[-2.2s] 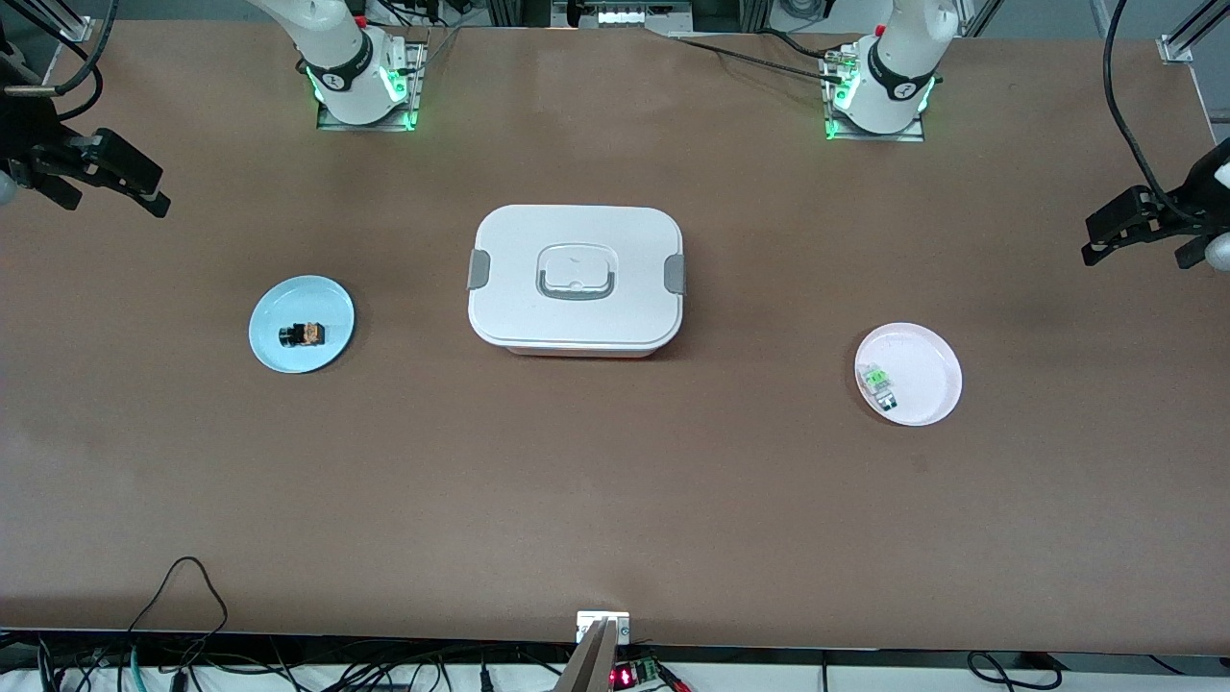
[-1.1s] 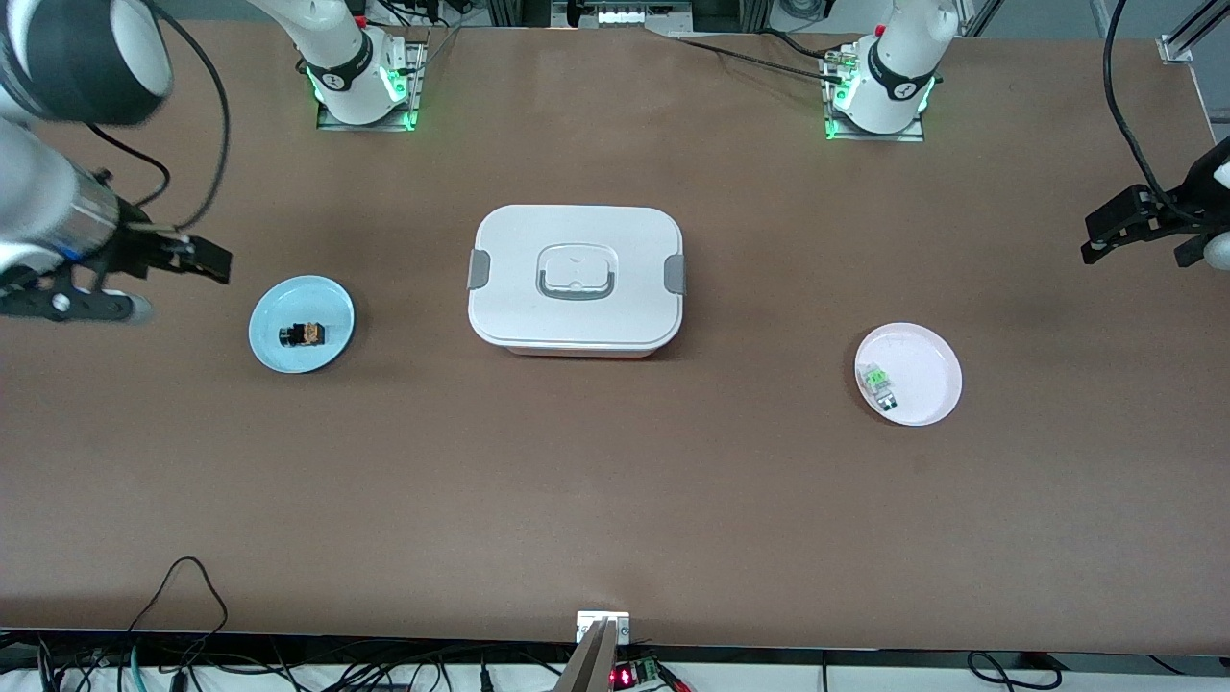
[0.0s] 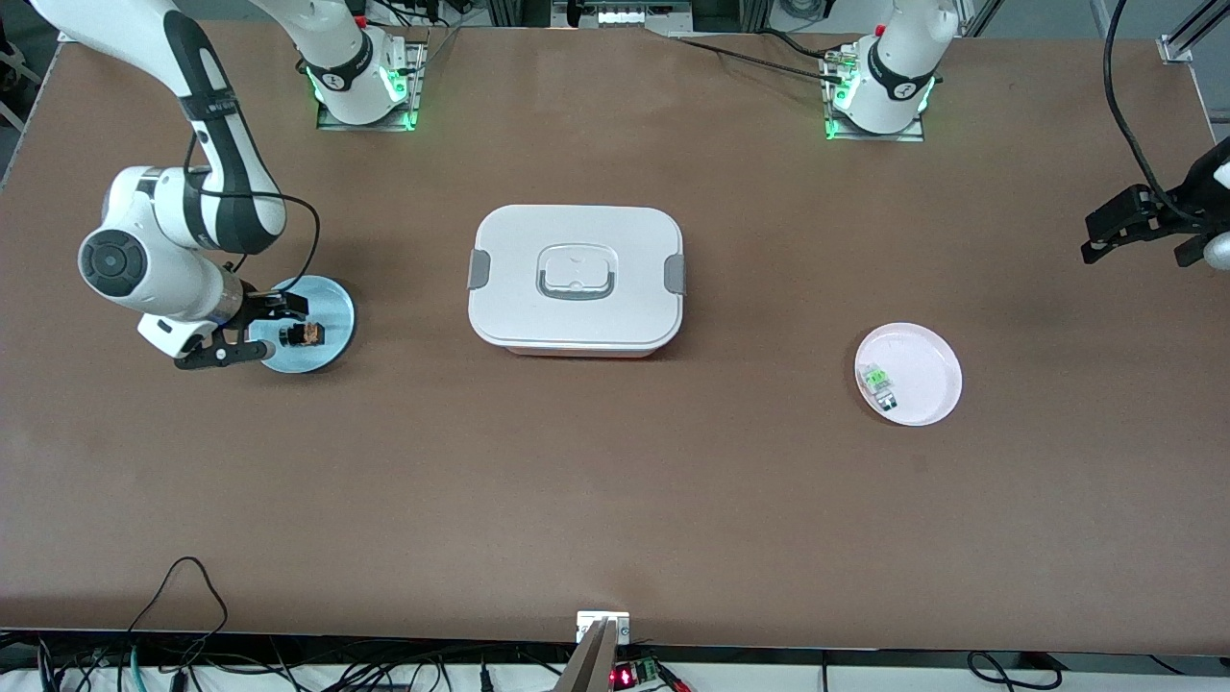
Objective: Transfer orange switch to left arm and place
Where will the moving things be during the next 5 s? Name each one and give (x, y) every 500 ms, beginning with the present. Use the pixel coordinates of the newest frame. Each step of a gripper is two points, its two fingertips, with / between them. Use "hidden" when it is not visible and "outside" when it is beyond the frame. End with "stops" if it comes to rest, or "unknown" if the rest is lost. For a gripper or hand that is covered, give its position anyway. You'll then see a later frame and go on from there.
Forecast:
orange and black switch: (302, 334) (302, 334) (302, 334) (302, 334) (298, 346) (379, 300) (472, 244) (566, 188) (655, 127) (721, 88) (746, 83)
robot's left gripper: (1088, 256)/(1174, 259) (1088, 256)/(1174, 259) (1088, 256)/(1175, 259) (1089, 256)/(1175, 259) (1088, 255)/(1175, 258) (1088, 255)/(1175, 258) (1088, 255)/(1175, 258) (1087, 255)/(1174, 258) (1041, 245)/(1115, 256) (947, 227)/(982, 245) (949, 205)/(935, 211)
robot's right gripper: (245, 323)/(298, 316) (267, 334)/(317, 327) (275, 336)/(323, 329) (282, 337)/(318, 332) (265, 363)/(306, 351) (348, 342)/(387, 315) (476, 269)/(507, 228) (552, 214)/(580, 164) (626, 177)/(656, 121) (717, 108)/(750, 46) (729, 117)/(761, 56)

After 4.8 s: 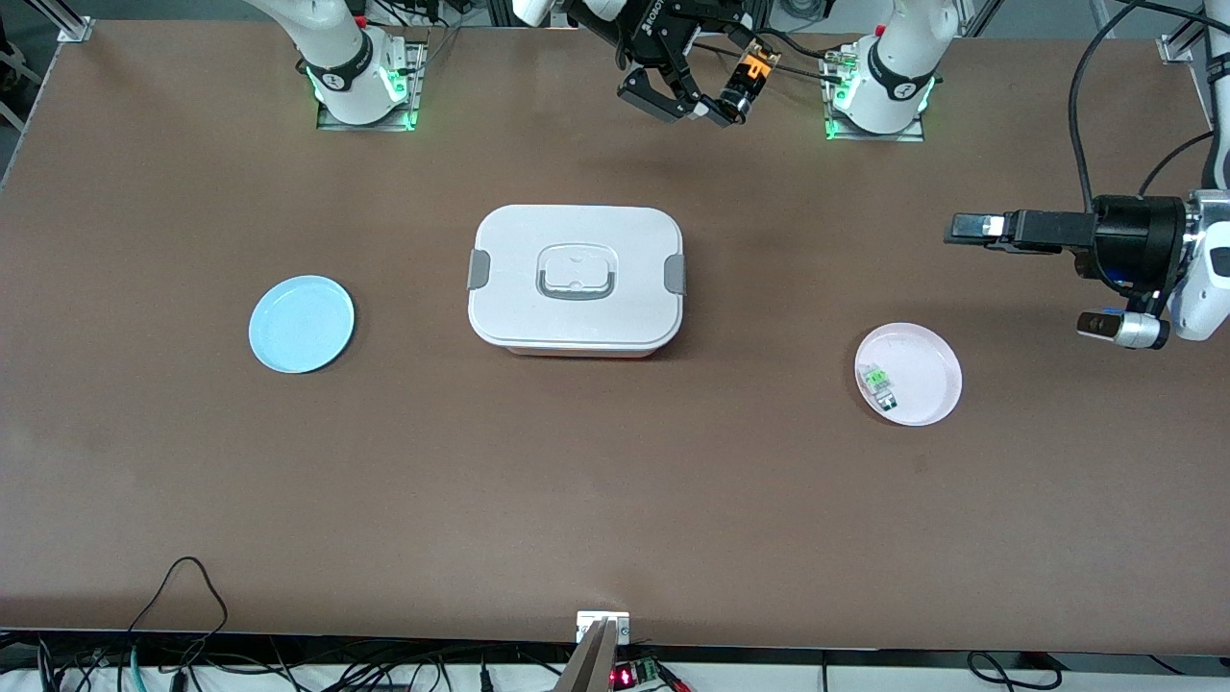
orange and black switch: (746, 83) (746, 83) (744, 84) (745, 84) (748, 79) (753, 71) (759, 63) (761, 62) (816, 119) (859, 190) (893, 261)
robot's left gripper: (951, 222)/(943, 231) (903, 139)/(899, 148) (779, 71)/(788, 83) (769, 93)/(771, 97) (766, 91)/(768, 101) (761, 66)/(764, 81) (749, 65)/(751, 73) (750, 64)/(753, 71) (813, 111)/(811, 114) (875, 215)/(884, 213) (941, 277)/(963, 275)
robot's right gripper: (729, 116)/(761, 55) (729, 117)/(761, 56) (728, 119)/(760, 59) (728, 119)/(761, 59) (729, 117)/(762, 56) (740, 102)/(777, 38) (740, 101)/(778, 36) (740, 99)/(779, 34) (726, 108)/(778, 21) (610, 229)/(668, 161) (441, 323)/(498, 280)

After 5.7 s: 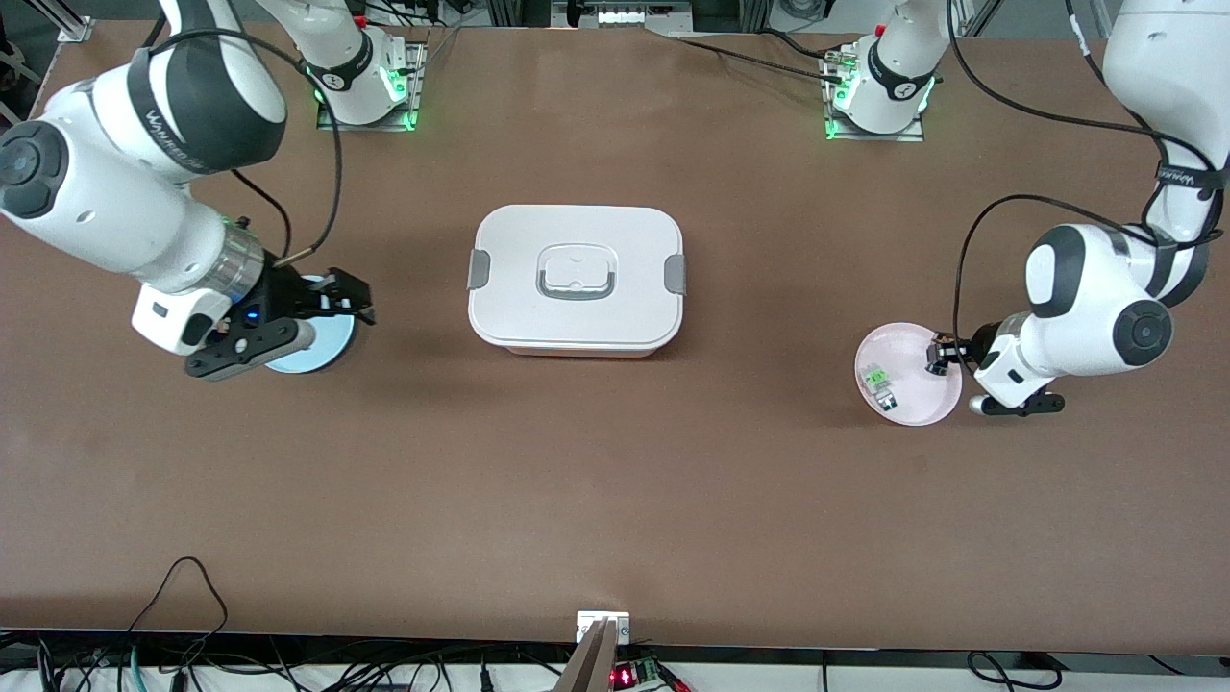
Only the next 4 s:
robot's left gripper: (932, 355)/(954, 354) (921, 375)/(952, 375) (938, 384)/(992, 385) (1007, 331)/(1079, 334) (1002, 280)/(1085, 288) (971, 237)/(1059, 246) (996, 228)/(1081, 234) (983, 229)/(1064, 235) (986, 233)/(1067, 239)
robot's right gripper: (308, 342)/(368, 319) (190, 295)/(259, 290) (123, 236)/(199, 238) stops

